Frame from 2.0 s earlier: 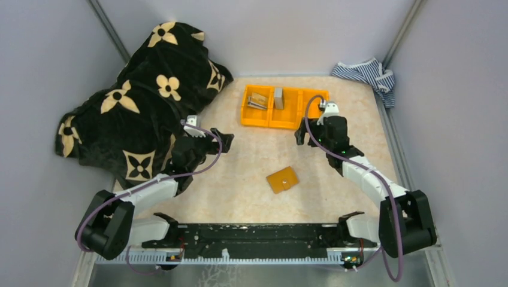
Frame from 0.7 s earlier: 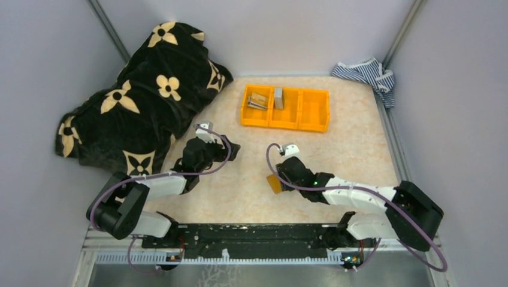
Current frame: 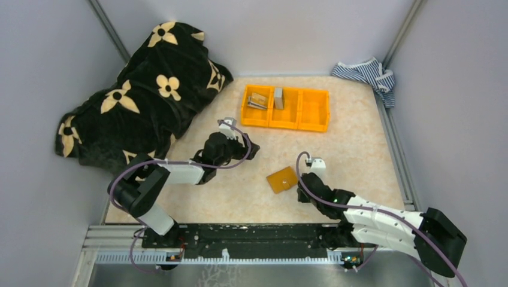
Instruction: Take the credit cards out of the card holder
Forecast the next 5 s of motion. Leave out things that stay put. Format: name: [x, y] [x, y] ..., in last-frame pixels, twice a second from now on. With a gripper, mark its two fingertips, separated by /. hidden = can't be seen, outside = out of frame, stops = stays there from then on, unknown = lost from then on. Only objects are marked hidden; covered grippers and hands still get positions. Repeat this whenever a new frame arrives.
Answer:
mustard-yellow card holder: [283, 180] [278, 178] [273, 176] [271, 175] stops
robot's left gripper: [243, 144]/[259, 147] [256, 160]/[271, 164] [254, 163]/[270, 167] [248, 159]/[265, 164] [260, 164]/[260, 164] [272, 172]/[272, 172] [270, 168]/[270, 168] stops
robot's right gripper: [298, 189]/[298, 189] [295, 181]/[295, 181] [285, 173]/[285, 173] [280, 162]/[288, 160] [280, 161]/[280, 161] [278, 168]/[279, 167] [274, 176]/[282, 172] [268, 171]/[277, 164] [270, 173]/[279, 166] [271, 170]/[275, 168] [274, 169]/[274, 169]

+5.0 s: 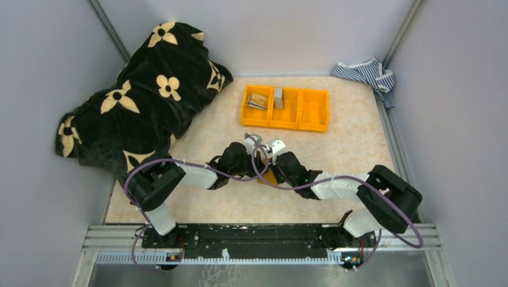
robot's right gripper: [274, 169]/[274, 169] [281, 170]/[281, 170] [280, 172]/[280, 172] [278, 172]/[278, 172] [278, 173]/[278, 173] [281, 177]/[281, 177] [293, 180]/[293, 180] [294, 183]/[294, 183] [284, 176]/[284, 176] [277, 166]/[277, 166] [278, 158]/[278, 158]

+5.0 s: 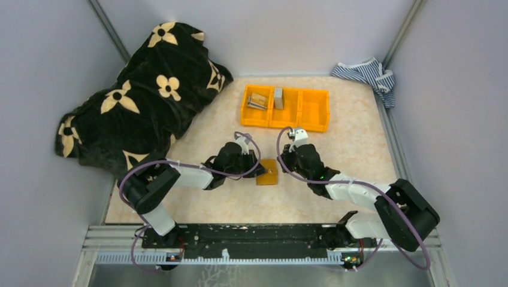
mustard-yellow card holder: [267, 172] [267, 172] [267, 172] [269, 172] [270, 172] [272, 173] [273, 173] [276, 172] stops
robot's left gripper: [265, 171]/[267, 171] [268, 171]/[270, 171] [273, 167]/[275, 167] [282, 170]/[284, 170] [285, 171]/[289, 171] [285, 170]/[292, 170] [286, 168]/[293, 169] [288, 168]/[295, 168] [292, 167]/[299, 166] stops
robot's right gripper: [278, 157]/[278, 157] [283, 163]/[283, 163] [288, 165]/[288, 165] [294, 166]/[294, 166] [294, 168]/[295, 168] [292, 169]/[299, 168] [295, 169]/[301, 168] [300, 170]/[300, 170] [299, 173]/[299, 173] [290, 177]/[290, 177] [291, 168]/[291, 168]

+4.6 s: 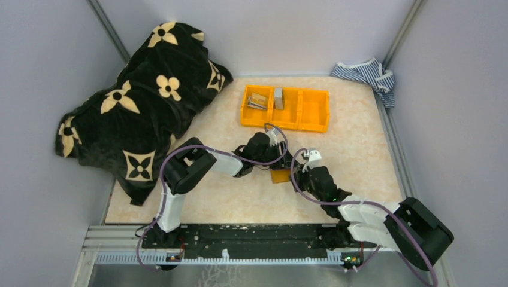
mustard-yellow card holder: [280, 170] [280, 170] [279, 170] [279, 170] [273, 170] [269, 170] stops
robot's left gripper: [293, 166]/[300, 165] [292, 166]/[299, 165] [291, 165]/[298, 164] [286, 162]/[293, 162] [266, 168]/[274, 169] [260, 167]/[269, 168] [254, 173]/[263, 173] stops
robot's right gripper: [289, 175]/[289, 175] [292, 167]/[292, 167] [295, 167]/[295, 167] [294, 168]/[294, 168] [290, 168]/[290, 168] [286, 168]/[286, 168] [280, 169]/[280, 169] [276, 173]/[276, 173] [274, 174]/[274, 174] [273, 171]/[273, 171] [272, 169]/[272, 169]

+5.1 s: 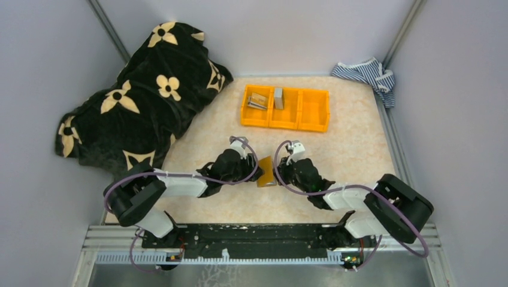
mustard-yellow card holder: [266, 172] [265, 172] [256, 175] [247, 169] [245, 167] [244, 166] [244, 164] stops
robot's left gripper: [255, 171]/[264, 172] [247, 160]/[257, 162] [238, 155]/[247, 156] [235, 156]/[245, 158] [231, 157]/[241, 159] [232, 160]/[242, 162] [239, 161]/[248, 164] [235, 156]/[245, 157] [230, 150]/[240, 150] [238, 150]/[248, 151] [240, 149]/[249, 150]
robot's right gripper: [272, 170]/[272, 170] [264, 169]/[264, 169] [251, 177]/[251, 177] [240, 166]/[240, 166] [237, 165]/[237, 165] [241, 161]/[241, 161] [240, 158]/[240, 158] [243, 159]/[243, 159] [246, 164]/[246, 164] [247, 167]/[247, 167] [241, 177]/[241, 177]

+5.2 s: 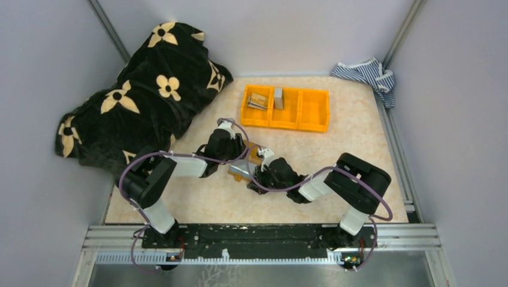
mustard-yellow card holder: [245, 161] [245, 162] [245, 163] [247, 170] stops
robot's left gripper: [240, 149]/[249, 150] [240, 152]/[249, 153] [234, 160]/[244, 160] [241, 175]/[249, 175] [241, 177]/[250, 177] [238, 180]/[247, 180] [237, 161]/[246, 162] [241, 172]/[250, 174] stops
robot's right gripper: [248, 185]/[248, 185] [259, 175]/[259, 175] [257, 168]/[257, 168] [245, 153]/[245, 153] [247, 154]/[247, 154] [245, 173]/[245, 173] [244, 173]/[244, 173] [244, 173]/[244, 173] [251, 174]/[251, 174] [264, 178]/[264, 178] [262, 177]/[262, 177]

